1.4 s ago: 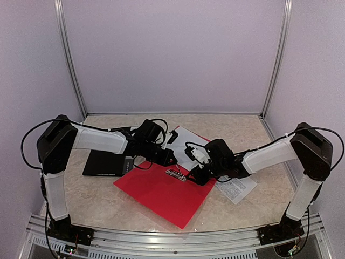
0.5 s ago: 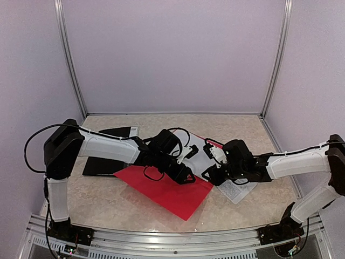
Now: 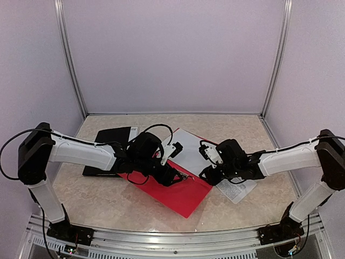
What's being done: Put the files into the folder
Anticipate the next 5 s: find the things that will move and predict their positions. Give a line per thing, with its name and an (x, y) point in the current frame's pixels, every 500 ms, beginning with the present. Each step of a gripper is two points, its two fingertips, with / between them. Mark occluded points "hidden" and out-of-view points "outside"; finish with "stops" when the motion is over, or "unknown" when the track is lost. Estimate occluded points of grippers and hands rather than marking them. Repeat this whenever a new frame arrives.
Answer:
printed paper sheet: (229, 181) (229, 181) (229, 181) (229, 180) (233, 178) (243, 163) (238, 131) (202, 131) (187, 162) (177, 179) (173, 187)
robot's left gripper: (172, 171)/(182, 179) (166, 173)/(176, 181) (165, 172)/(176, 181) (165, 172)/(176, 181) (165, 170)/(175, 180) (166, 161)/(178, 171) (163, 143)/(180, 150) (163, 138)/(178, 141) (139, 134)/(157, 139) (132, 134)/(151, 139) (134, 134)/(154, 141)
robot's right gripper: (200, 176)/(206, 172) (227, 170)/(242, 165) (243, 177)/(258, 175) (244, 182)/(255, 181) (248, 181)/(251, 180) (260, 155)/(260, 155) (242, 129)/(242, 129) (211, 120)/(211, 120) (196, 168)/(196, 168) (182, 174)/(182, 174) (195, 178)/(195, 178)

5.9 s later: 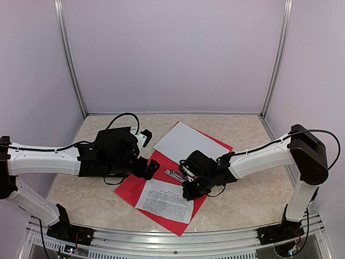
printed paper sheet: (166, 201) (167, 196) (169, 193) (172, 191) (175, 189) (176, 189) (175, 192) (171, 192) (167, 192) (169, 193) (170, 192)
robot's left gripper: (139, 155)/(159, 165) (137, 160)/(158, 170) (140, 162)/(160, 174) (141, 163)/(161, 174) (144, 168)/(164, 181) (150, 177)/(168, 189) (149, 180)/(166, 192) (145, 179)/(162, 192) (147, 174)/(164, 186) (143, 179)/(158, 188) (147, 178)/(160, 186)
robot's right gripper: (183, 196)/(185, 196) (185, 193)/(185, 193) (187, 193)/(189, 192) (186, 191)/(194, 190) (185, 186)/(198, 183) (188, 181)/(202, 178) (194, 189)/(200, 187) (192, 194)/(196, 192) (189, 192)/(194, 191) (191, 191)/(196, 190) (193, 191)/(198, 190)

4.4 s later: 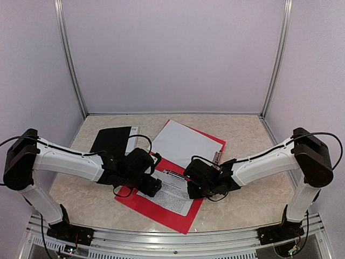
printed paper sheet: (168, 193) (170, 192) (172, 192) (172, 192) (172, 192) (172, 192) (172, 192) (172, 190) (173, 186) stops
robot's left gripper: (145, 178)/(160, 187) (145, 180)/(159, 187) (148, 176)/(161, 183) (149, 171)/(161, 179) (150, 167)/(162, 174) (152, 164)/(164, 172) (152, 158)/(164, 166) (152, 159)/(164, 166) (153, 159)/(166, 167) (160, 159)/(173, 166) (171, 159)/(181, 166)
robot's right gripper: (191, 191)/(195, 190) (193, 191)/(197, 190) (194, 191)/(200, 190) (194, 192)/(202, 191) (192, 192)/(201, 190) (193, 193)/(201, 191) (193, 192)/(200, 190) (193, 193)/(202, 191) (191, 183)/(204, 181) (198, 174)/(210, 174) (199, 173)/(210, 173)

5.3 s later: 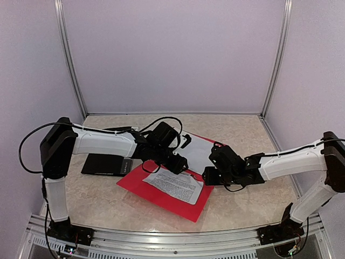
printed paper sheet: (175, 185) (173, 189) (171, 193) (169, 194) (169, 194) (169, 194) (169, 193) (169, 192) (169, 190) stops
robot's left gripper: (177, 162)/(187, 169) (177, 167)/(187, 173) (175, 169)/(184, 176) (174, 170)/(183, 176) (174, 169)/(183, 175) (174, 169)/(183, 175) (174, 169)/(183, 175) (174, 169)/(183, 175) (173, 166)/(183, 173) (170, 164)/(181, 171) (162, 167)/(174, 175)
robot's right gripper: (203, 176)/(213, 176) (204, 178)/(214, 178) (203, 180)/(213, 180) (192, 177)/(201, 176) (191, 180)/(197, 178) (192, 185)/(198, 182) (191, 185)/(196, 182) (191, 184)/(193, 182) stops

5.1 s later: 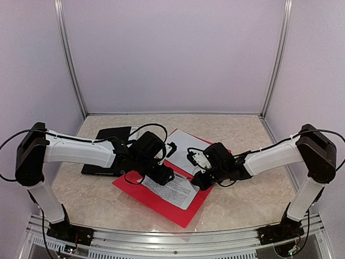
printed paper sheet: (169, 188) (169, 190) (169, 193) (170, 194) stops
robot's left gripper: (162, 170)/(173, 178) (158, 179)/(170, 187) (156, 184)/(168, 192) (155, 188)/(167, 195) stops
robot's right gripper: (192, 182)/(193, 181) (192, 182)/(193, 181) (192, 182)/(193, 181) (192, 181)/(193, 180) (190, 178)/(191, 178) (186, 175)/(187, 174) (182, 174)/(183, 173) (177, 174)/(180, 172) (176, 174)/(184, 168) (185, 184)/(193, 178) (182, 187)/(189, 181)

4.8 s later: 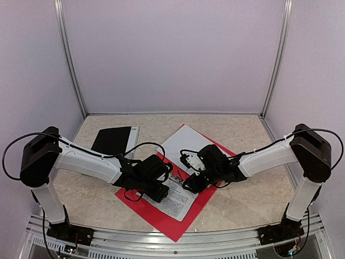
robot's left gripper: (155, 187)/(167, 195) (155, 187)/(167, 195) (155, 187)/(167, 195) (155, 187)/(167, 195) (155, 187)/(167, 195) (157, 180)/(170, 188) (168, 161)/(177, 167) (175, 164)/(180, 169) stops
robot's right gripper: (183, 187)/(190, 181) (180, 186)/(187, 180) (183, 184)/(190, 178) (182, 189)/(185, 187) (185, 195)/(187, 193) stops

